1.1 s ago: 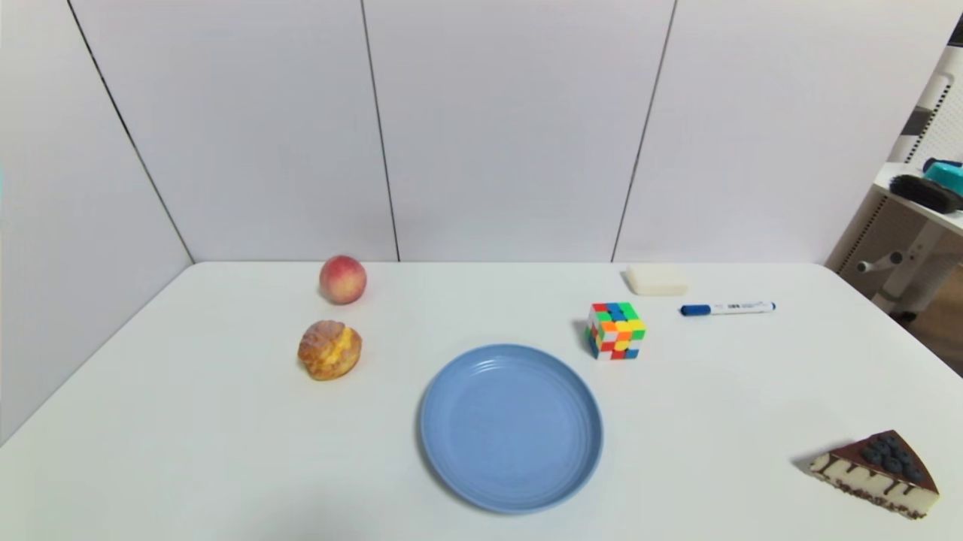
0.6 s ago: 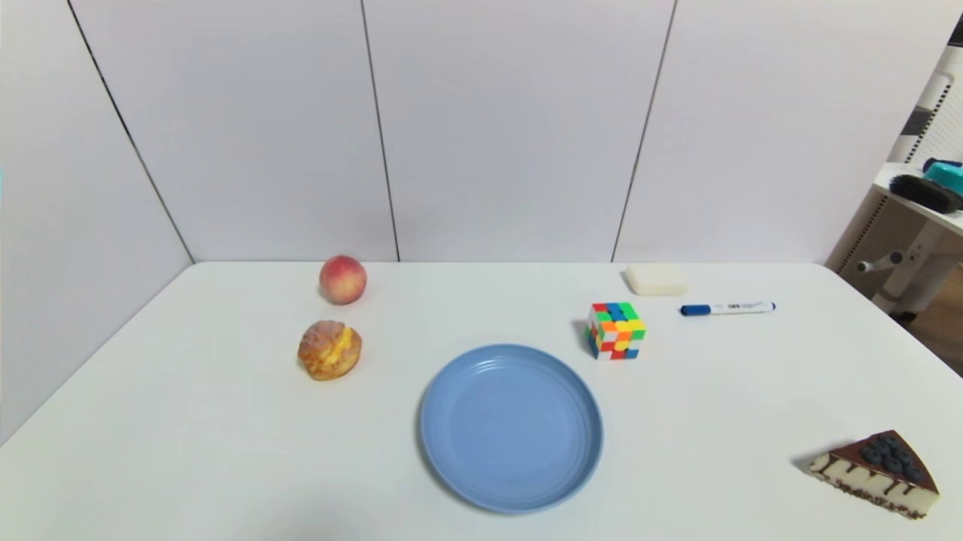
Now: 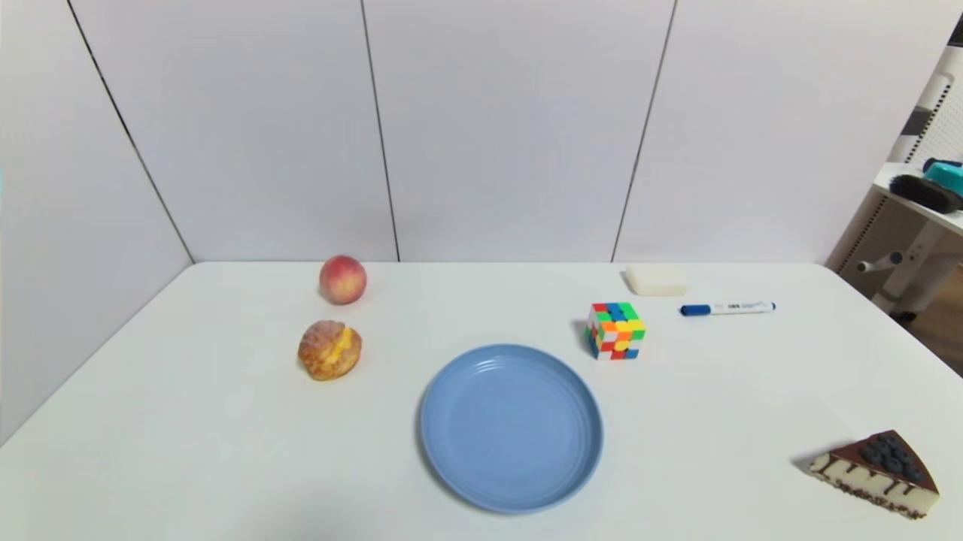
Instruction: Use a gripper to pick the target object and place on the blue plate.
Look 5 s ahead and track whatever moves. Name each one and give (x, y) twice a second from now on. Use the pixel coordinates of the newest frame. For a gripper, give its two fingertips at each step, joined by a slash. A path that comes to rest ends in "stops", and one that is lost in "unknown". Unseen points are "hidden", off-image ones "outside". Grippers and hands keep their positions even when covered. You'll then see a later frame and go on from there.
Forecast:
cream puff with yellow filling: (330, 350) (330, 350) (330, 350) (330, 350) (330, 350) (330, 350) (330, 350) (332, 352) (336, 350) (356, 341) (443, 364)
robot's left gripper: outside outside (33, 313)/(132, 367) (239, 245)/(291, 285) (293, 289)/(335, 320) (311, 312)/(352, 342) (312, 323)/(353, 353) (320, 330)/(360, 361) (331, 339)/(351, 354) (340, 321)/(359, 339) (442, 335)/(460, 366)

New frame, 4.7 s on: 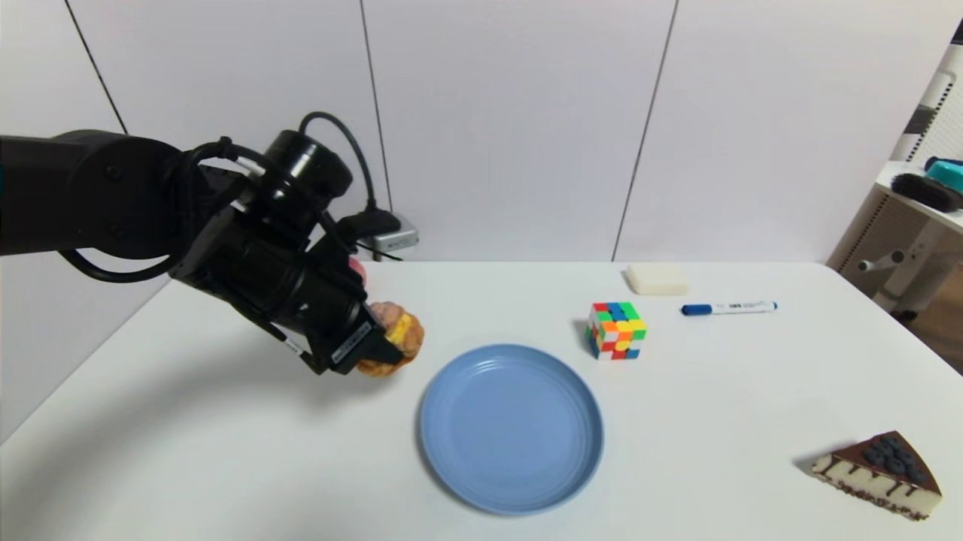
cream puff with yellow filling: (385, 338) (490, 385) (543, 418) (541, 422) (538, 427) stops
robot's left gripper: (383, 319)/(401, 343) (488, 360)/(506, 394) (539, 391)/(557, 425) (534, 389)/(560, 441) (506, 384)/(538, 453) (446, 345)/(483, 429) (233, 354)/(271, 454) (55, 358)/(149, 422) outside/(58, 513) outside outside

